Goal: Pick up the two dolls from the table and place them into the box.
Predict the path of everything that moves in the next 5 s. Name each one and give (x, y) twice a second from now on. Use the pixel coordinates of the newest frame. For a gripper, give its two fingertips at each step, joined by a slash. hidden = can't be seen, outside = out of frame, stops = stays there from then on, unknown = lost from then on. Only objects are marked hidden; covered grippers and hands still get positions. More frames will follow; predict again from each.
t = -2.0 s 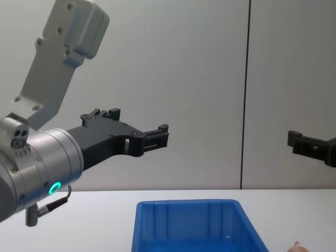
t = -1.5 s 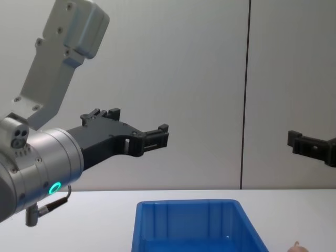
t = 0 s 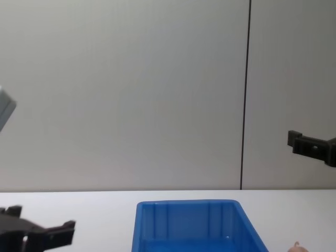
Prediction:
robot's left gripper: (21, 210)/(71, 225) (10, 238)/(59, 251) outside outside (44, 251)/outside (51, 251)/outside outside outside outside outside outside

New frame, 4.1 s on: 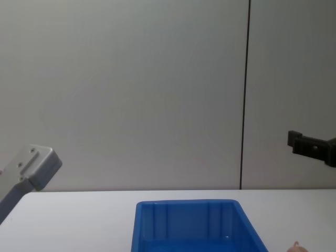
blue toy figure: hidden hidden (80, 245) (115, 218) (150, 190) (182, 176) (202, 217) (213, 246) (211, 248) stops
robot's left gripper: outside outside (66, 250)/outside (99, 187)/(114, 190) (138, 160)/(149, 161) (178, 167)/(188, 169) (185, 171)/(212, 174) (162, 148)/(199, 151) (121, 134)/(161, 135) (68, 137)/(111, 138) (25, 144)/(73, 144)
robot's right gripper: (291, 144)/outside (291, 144)/outside (291, 144)/outside (291, 144)/outside (291, 144)/outside (291, 144)/outside (291, 144)/outside (291, 144)/outside (291, 144)/outside (295, 142)/outside outside

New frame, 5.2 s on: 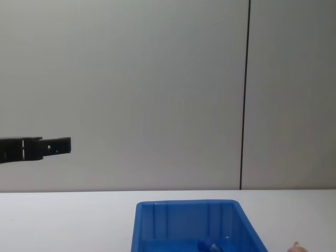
brown toy horse: hidden hidden hidden hidden hidden hidden hidden hidden hidden (329, 207) (304, 164)
robot's left gripper: (16, 145)/(66, 145) (7, 146)/(57, 146) (4, 147)/(55, 147) stops
robot's right gripper: outside outside outside outside outside outside outside outside outside outside (306, 181)/(323, 173)

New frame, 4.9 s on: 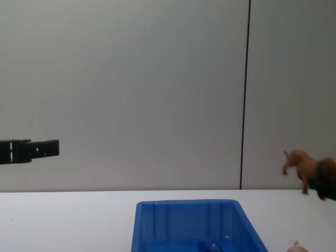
blue toy figure: (211, 248) (211, 248) (217, 247) (223, 246) stops
brown toy horse: (313, 170) (267, 140) hidden hidden hidden hidden hidden hidden hidden hidden hidden
robot's right gripper: (315, 190)/(332, 181) (268, 157)/(283, 150) (233, 163)/(249, 157) (213, 170)/(243, 158) (219, 169)/(251, 157) (263, 169)/(299, 159) (304, 181)/outside (330, 204)/outside (330, 231)/outside (313, 247)/outside outside

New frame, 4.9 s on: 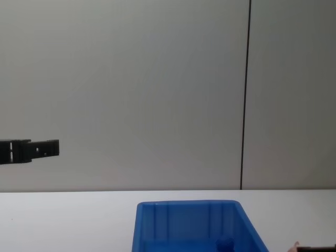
pink toy pig: (298, 249) (298, 249) (298, 249) (298, 248) (299, 245) (299, 242) (284, 223) (266, 200) (247, 178) (236, 227) (228, 249)
robot's right gripper: outside outside outside outside outside outside (287, 213)/(301, 207) (256, 165)/(269, 158) (238, 175)/(251, 169) (236, 218)/(251, 210) (229, 239)/(258, 222)

